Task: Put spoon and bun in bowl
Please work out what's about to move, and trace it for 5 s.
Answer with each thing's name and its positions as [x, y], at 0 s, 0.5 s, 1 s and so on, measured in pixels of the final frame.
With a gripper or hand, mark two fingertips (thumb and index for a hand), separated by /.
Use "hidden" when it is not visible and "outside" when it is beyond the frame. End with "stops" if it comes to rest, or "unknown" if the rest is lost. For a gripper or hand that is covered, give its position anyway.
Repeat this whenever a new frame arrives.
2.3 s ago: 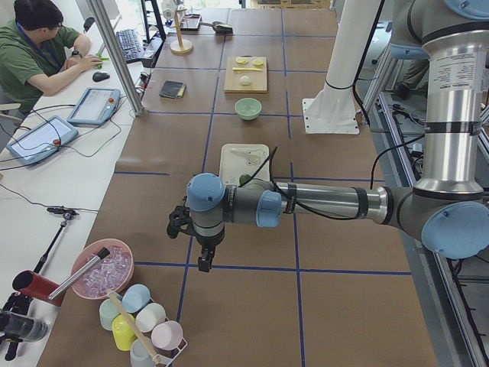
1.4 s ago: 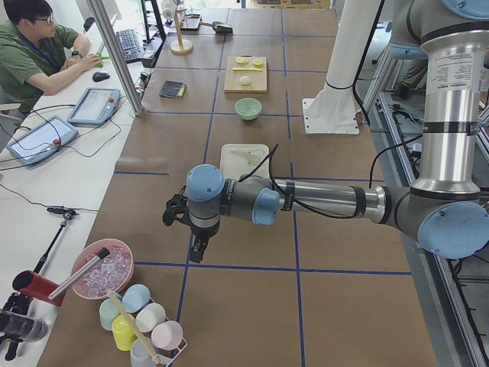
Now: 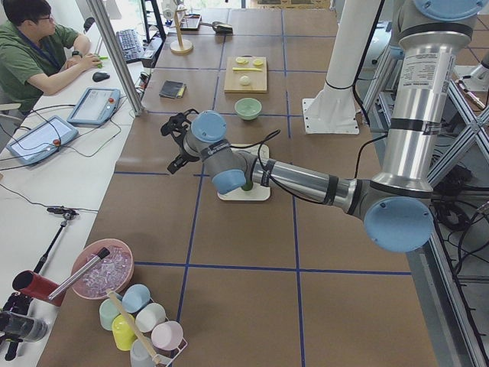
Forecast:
white spoon: hidden hidden [246, 154] [246, 154] [246, 154] [246, 154] [246, 154] [246, 153] [244, 149] [242, 142] [235, 120]
robot's left gripper: [175, 168]/[194, 153] [198, 154]/[214, 140] [216, 148]/[228, 135] [227, 154]/[238, 141] [232, 159]/[242, 147] [235, 159]/[243, 149] [237, 158]/[243, 150] [237, 158]/[243, 151] [238, 155]/[240, 153] [235, 145]/[237, 142] [228, 122]/[228, 119]

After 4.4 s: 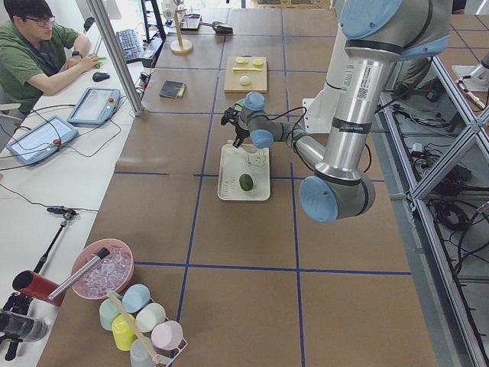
white spoon: [243, 145] [236, 124] [236, 114] [239, 112] [242, 111] hidden hidden hidden [242, 111] stops
hand on the right: [95, 55]/[99, 59] [95, 55]/[99, 59] [94, 54]/[98, 58] [92, 53]/[97, 56] [90, 51]/[95, 54] [87, 51]/[92, 54] stops
robot's left gripper: [236, 147]/[238, 145] [228, 126]/[228, 123] [238, 110]/[237, 108] [245, 110]/[244, 107] [244, 110]/[243, 100] [218, 121]/[225, 110] [190, 151]/[202, 138] [186, 210]/[197, 188] [199, 255]/[209, 229] [204, 259]/[213, 233] [204, 259]/[214, 233]
robot's right gripper: [231, 5]/outside [231, 5]/outside [231, 5]/outside [231, 5]/outside [231, 5]/outside [230, 6]/[230, 1] [229, 9]/[227, 5] [231, 18]/[228, 15] [236, 39]/[233, 35] [241, 69]/[239, 61] [242, 84]/[240, 76]

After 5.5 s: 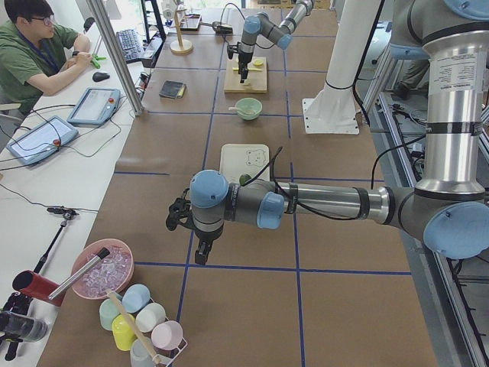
white bun: [244, 80] [245, 78] [245, 76] [247, 82] [250, 94] [251, 102] [253, 110] stops
robot's left gripper: [204, 259]/[214, 232] [204, 258]/[213, 232] [204, 259]/[213, 232] [204, 258]/[213, 232] [203, 257]/[213, 231] [202, 256]/[212, 230] [202, 257]/[212, 231] [206, 262]/[216, 236] [215, 265]/[223, 238] stops
robot's right gripper: [242, 83]/[241, 75] [243, 83]/[242, 76] [243, 79]/[243, 78] [243, 82]/[243, 81] [247, 95]/[247, 94] [250, 103]/[251, 98] [246, 97]/[247, 86] [224, 61]/[222, 51] [212, 25]/[209, 17] [224, 6]/outside [235, 3]/outside

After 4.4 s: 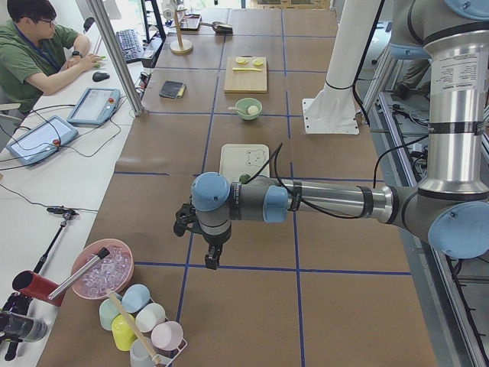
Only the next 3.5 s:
robot's right gripper: [219, 6]/outside [235, 4]/outside outside [236, 4]/outside [237, 8]/[236, 1] stops

